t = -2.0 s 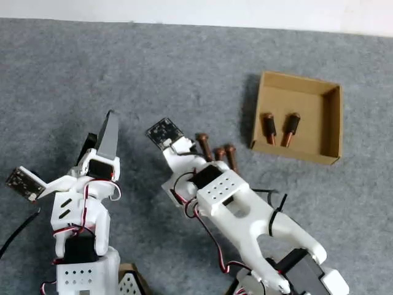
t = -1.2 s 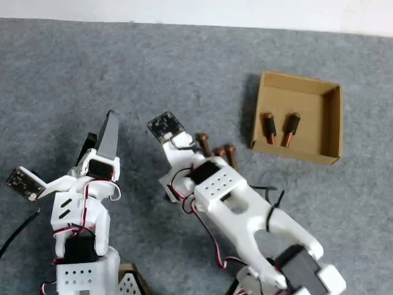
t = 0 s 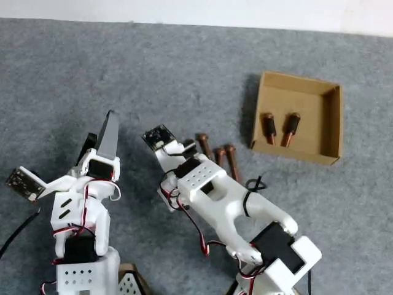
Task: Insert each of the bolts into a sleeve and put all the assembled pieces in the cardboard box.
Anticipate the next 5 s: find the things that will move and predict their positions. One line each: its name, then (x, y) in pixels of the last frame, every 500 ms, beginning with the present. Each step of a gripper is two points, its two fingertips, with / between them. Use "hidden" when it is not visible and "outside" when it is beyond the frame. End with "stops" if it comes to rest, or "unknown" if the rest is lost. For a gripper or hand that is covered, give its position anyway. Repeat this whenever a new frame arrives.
black sleeve: hidden hidden hidden hidden hidden hidden (222, 165) (236, 162) (254, 156) (258, 147) (259, 145)
right gripper: (185, 173)/(200, 163) (186, 174)/(199, 164) (188, 173)/(199, 166) (189, 173)/(199, 166) (191, 173)/(201, 167) (196, 173)/(206, 166) (209, 166)/(220, 161) (229, 157)/(241, 153) (247, 149)/(260, 146) (251, 142)/(265, 141) (251, 140)/(266, 139)

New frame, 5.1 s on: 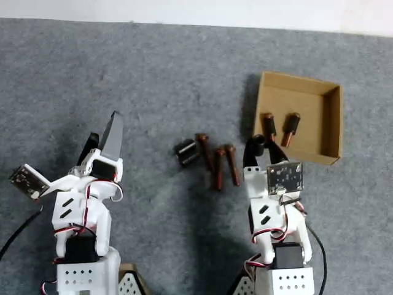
black sleeve: (259, 144) (259, 144) (259, 144) (259, 144) (259, 144) (267, 144) (271, 144) stops
left gripper: (95, 133)/(115, 111) (95, 133)/(115, 111) (96, 133)/(117, 112) (116, 136)/(140, 118) (140, 150)/(175, 143) (157, 152)/(192, 152) (165, 150)/(202, 154) (181, 155)/(218, 159) (202, 165)/(237, 168) (206, 165)/(239, 168) (211, 166)/(240, 169)
right gripper: (251, 140)/(266, 138) (251, 139)/(266, 138) (251, 139)/(266, 138) (251, 139)/(266, 138) (252, 139)/(267, 138) (260, 138)/(274, 137) (264, 138)/(278, 137) stops

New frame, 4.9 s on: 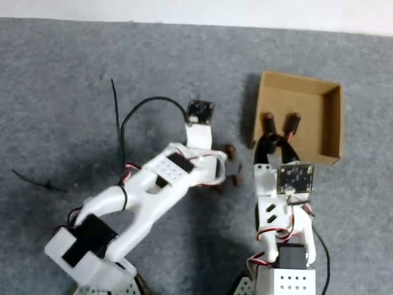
left gripper: (209, 165)/(241, 168) (213, 166)/(240, 169) (212, 166)/(237, 171) (212, 167)/(231, 172) (213, 168)/(225, 172) (212, 168)/(224, 171) (212, 168)/(225, 170) (214, 166)/(228, 168) (216, 165)/(231, 167) (214, 165)/(228, 168) (210, 166)/(223, 170)

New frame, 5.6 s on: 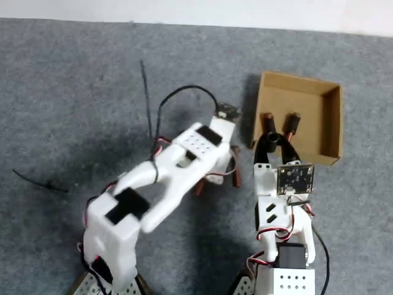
black sleeve: (272, 143) (262, 142) (240, 150) (220, 159) (212, 163) (209, 164) (207, 164) (202, 160) (200, 158) (200, 160) (200, 162)
copper bolt: (207, 175) (192, 159) (183, 144) (177, 134) (177, 133) (182, 136) (187, 140) (182, 136) (178, 134) (183, 139) (187, 143)
left gripper: (206, 167)/(216, 171) (189, 154)/(200, 157) (179, 141)/(189, 142) (173, 132)/(186, 131) (175, 132)/(189, 130) (179, 136)/(194, 134) (184, 139)/(198, 138) (177, 136)/(191, 134) (173, 134)/(187, 132) (178, 138)/(192, 137) (181, 143)/(195, 143)
right gripper: (265, 135)/(279, 135) (255, 135)/(270, 135) (233, 142)/(247, 141) (212, 152)/(225, 149) (204, 157)/(217, 152) (200, 160)/(213, 153) (197, 162)/(210, 154) (193, 158)/(205, 150) (190, 155)/(203, 148) (190, 158)/(204, 150) (191, 160)/(205, 153)

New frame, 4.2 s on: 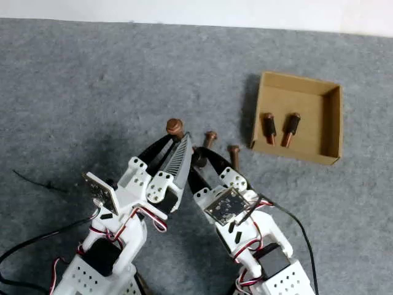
black sleeve: (200, 158) (200, 161) (200, 162) (201, 162) (204, 160) (207, 159) (207, 159) (212, 157) (228, 151) (258, 143) (275, 137)
copper bolt: (179, 135) (186, 141) (188, 147) (194, 155) (203, 160) (207, 158) (207, 158) (211, 156) (227, 148) (257, 141) (275, 135)
left gripper: (174, 135)/(188, 133) (181, 141)/(195, 140) (183, 147)/(197, 147) (187, 152)/(204, 155) (188, 152)/(216, 163) (177, 145)/(209, 157) (177, 145)/(209, 157) (155, 136)/(185, 137) (146, 133)/(174, 129) (144, 132)/(171, 127) (143, 131)/(171, 126)
right gripper: (190, 155)/(203, 148) (191, 160)/(204, 152) (191, 160)/(205, 153) (192, 159)/(206, 151) (195, 157)/(208, 148) (198, 154)/(211, 146) (198, 154)/(211, 146) (201, 153)/(215, 145) (217, 145)/(232, 139) (247, 136)/(263, 132) (265, 131)/(282, 127)

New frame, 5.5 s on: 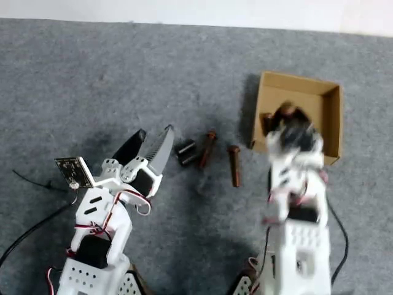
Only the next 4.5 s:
black sleeve: (289, 117) hidden hidden hidden hidden (314, 128) (296, 127) (291, 127) stops
copper bolt: (288, 116) hidden hidden hidden hidden (313, 134) (297, 132) (291, 131) stops
copper bolt with black sleeve: hidden (290, 129) (289, 128) (281, 127) hidden (281, 127) stops
left gripper: (143, 130)/(171, 125) (143, 130)/(171, 125) (143, 130)/(171, 125) (143, 130)/(171, 125) (142, 130)/(170, 125) (138, 129)/(165, 123) (132, 127)/(160, 120) (125, 125)/(152, 117) (105, 119)/(130, 108) (105, 119)/(130, 108)
right gripper: (279, 112)/(297, 108) (305, 121)/(321, 121) (305, 124)/(321, 124) (289, 120)/(316, 121) (254, 113)/(279, 111) (199, 147)/(220, 137) (194, 154)/(214, 142) (179, 165)/(197, 152) (177, 158)/(198, 154) (177, 152)/(198, 156)

